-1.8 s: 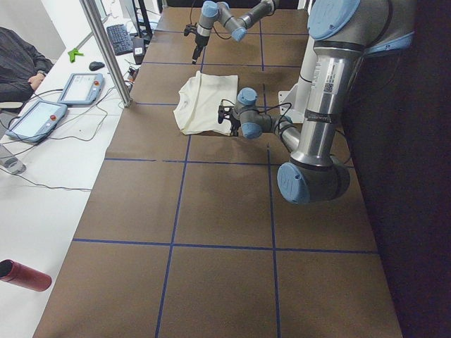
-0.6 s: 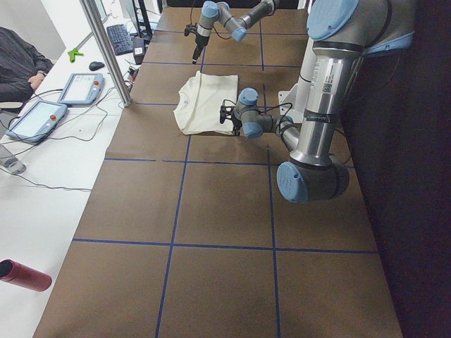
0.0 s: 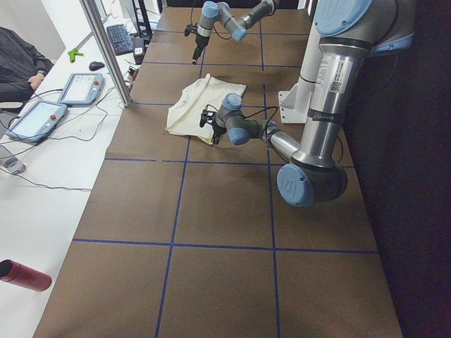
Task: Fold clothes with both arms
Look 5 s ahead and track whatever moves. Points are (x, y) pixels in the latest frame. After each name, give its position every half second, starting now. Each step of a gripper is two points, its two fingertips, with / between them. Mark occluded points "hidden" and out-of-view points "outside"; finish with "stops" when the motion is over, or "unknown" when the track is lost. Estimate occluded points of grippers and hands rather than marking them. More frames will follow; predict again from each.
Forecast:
cream shirt: (204, 109) (198, 113) (192, 117) (191, 118) (190, 120) (190, 120) (190, 120) (190, 120) (194, 116) (199, 112) (202, 110)
robot's left gripper: (214, 141)/(214, 141) (172, 148)/(172, 148) (148, 141)/(148, 141) (144, 144)/(148, 136) (150, 145)/(157, 131) stops
robot's right gripper: (194, 65)/(198, 57) (194, 65)/(198, 57) (195, 65)/(199, 58) (197, 72)/(202, 65) (197, 87)/(202, 82) (199, 95)/(204, 89) (202, 97)/(206, 92) (203, 97)/(206, 94) (204, 97)/(204, 96) (212, 92)/(212, 92) (225, 89)/(225, 88)

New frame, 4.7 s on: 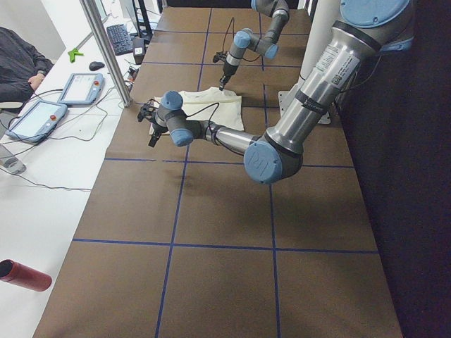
cream shirt: (201, 111) (203, 109) (206, 108) stops
robot's left gripper: (152, 146)/(159, 132) (152, 145)/(159, 131) (152, 145)/(159, 131) (152, 144)/(160, 130) (154, 143)/(161, 129) (163, 148)/(171, 134) (167, 148)/(176, 135) stops
robot's right gripper: (220, 90)/(220, 90) (226, 88)/(226, 87) (228, 86)/(229, 83) (235, 86)/(233, 78) (234, 85)/(231, 77) (234, 86)/(230, 77) (243, 92)/(237, 83) (247, 95)/(242, 89) (244, 93)/(243, 92) (243, 90)/(243, 89) (245, 85)/(245, 85)

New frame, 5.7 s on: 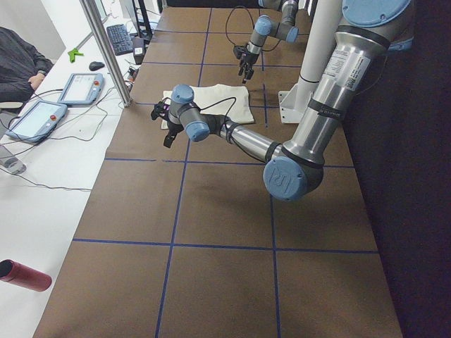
robot's left gripper: (168, 147)/(177, 133) (188, 131)/(194, 115) (219, 117)/(218, 102) (240, 115)/(237, 106) (250, 121)/(246, 112) (251, 123)/(248, 115) (250, 123)/(246, 115) (249, 123)/(246, 116) (247, 118)/(247, 118) (247, 116)/(247, 116) (248, 113)/(248, 113)
robot's right gripper: (243, 83)/(240, 76) (232, 74)/(232, 68) (227, 69)/(230, 67) (226, 68)/(230, 66) (225, 68)/(229, 66) (225, 68)/(229, 66) (225, 68)/(229, 66) (225, 68)/(229, 66) (225, 70)/(229, 68) (229, 78)/(234, 75) (235, 85)/(239, 82)

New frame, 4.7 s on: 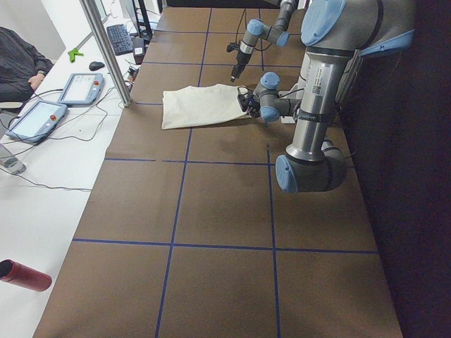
cream shirt: (205, 106) (205, 106) (205, 106) (205, 106) (205, 106) (208, 105) (216, 102) (225, 100) (226, 101) (225, 103) (224, 105)
robot's left gripper: (248, 114)/(248, 114) (248, 113)/(248, 113) (248, 114)/(248, 114) (248, 114)/(248, 113) (248, 114)/(248, 113) (248, 114)/(248, 113) (249, 108)/(249, 107) (260, 87)/(260, 87) (258, 83)/(258, 83) (239, 89)/(239, 89) (225, 95)/(225, 95)
robot's right gripper: (232, 81)/(236, 78) (236, 86)/(239, 83) (236, 88)/(239, 85) (236, 88)/(239, 85) (236, 90)/(239, 87) (237, 89)/(237, 89) (237, 85)/(237, 85) (249, 63)/(249, 63) (250, 65)/(250, 65) (237, 72)/(237, 71) (224, 77)/(224, 77)

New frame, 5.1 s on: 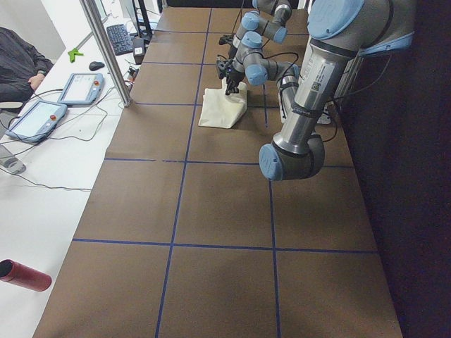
robot's left gripper: (222, 96)/(222, 96) (213, 106)/(213, 106) (211, 109)/(211, 109) (211, 110)/(211, 110) (207, 112)/(207, 104) (201, 115)/(203, 102) stops
robot's right gripper: (221, 79)/(222, 79) (216, 85)/(216, 85) (209, 88)/(209, 87) (206, 87)/(207, 87) (201, 86)/(206, 81) (210, 86)/(214, 79) (221, 94)/(221, 85) (221, 98)/(220, 88) (211, 97)/(211, 87) (192, 92)/(195, 81) (177, 81)/(181, 72)

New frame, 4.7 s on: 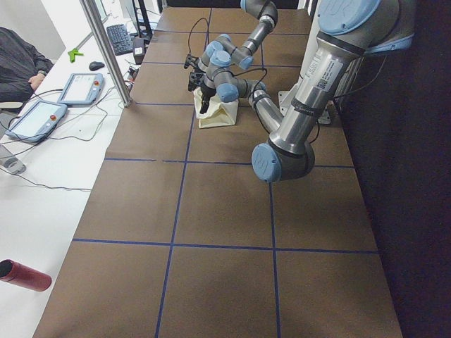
robot's left gripper: (201, 113)/(203, 99) (203, 113)/(205, 99) (213, 115)/(217, 100) (221, 110)/(228, 96) (220, 107)/(232, 96) (218, 114)/(229, 104) (222, 111)/(227, 107) (227, 109)/(228, 109) (236, 121)/(237, 120) (239, 123)/(240, 122) (238, 125)/(240, 120)
robot's right gripper: (185, 88)/(188, 77) (175, 80)/(180, 70) (177, 79)/(181, 70) (176, 79)/(181, 70) (177, 78)/(181, 69) stops

